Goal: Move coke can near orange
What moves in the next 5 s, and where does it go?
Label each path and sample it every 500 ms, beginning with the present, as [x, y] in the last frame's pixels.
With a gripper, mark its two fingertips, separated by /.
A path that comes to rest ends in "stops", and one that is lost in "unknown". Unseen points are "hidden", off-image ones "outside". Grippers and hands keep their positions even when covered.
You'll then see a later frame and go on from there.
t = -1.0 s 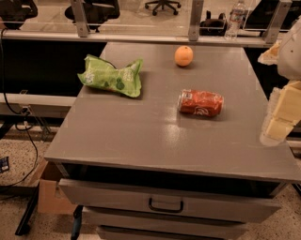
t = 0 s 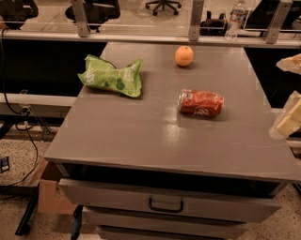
red coke can: [201, 103] [201, 103] [201, 103] [201, 103] [201, 103] [201, 103] [201, 103] [201, 102] [202, 99] [217, 77] [227, 67]
robot gripper: [273, 135]/[277, 65] [268, 124]/[275, 63] [263, 113]/[272, 61] [249, 118]/[259, 67] [235, 123]/[245, 74] [223, 125]/[233, 78] [211, 122]/[219, 83] [207, 113]/[212, 91] [207, 109]/[213, 90] [219, 88]/[231, 71] [227, 77]/[241, 61]

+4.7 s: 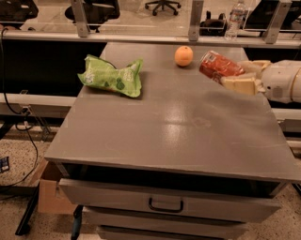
red coke can: [222, 70] [229, 65] [236, 61] [238, 58] [230, 61] [222, 63] [215, 63] [211, 66] stops
robot gripper: [222, 81]/[237, 64] [229, 75]/[243, 59] [236, 69]/[250, 54] [238, 65]/[252, 51] [230, 68]/[244, 54] [222, 69]/[236, 56] [216, 69]/[230, 56] [211, 73]/[225, 57] [212, 75]/[234, 52] [221, 76]/[256, 46] [242, 72]/[288, 43]

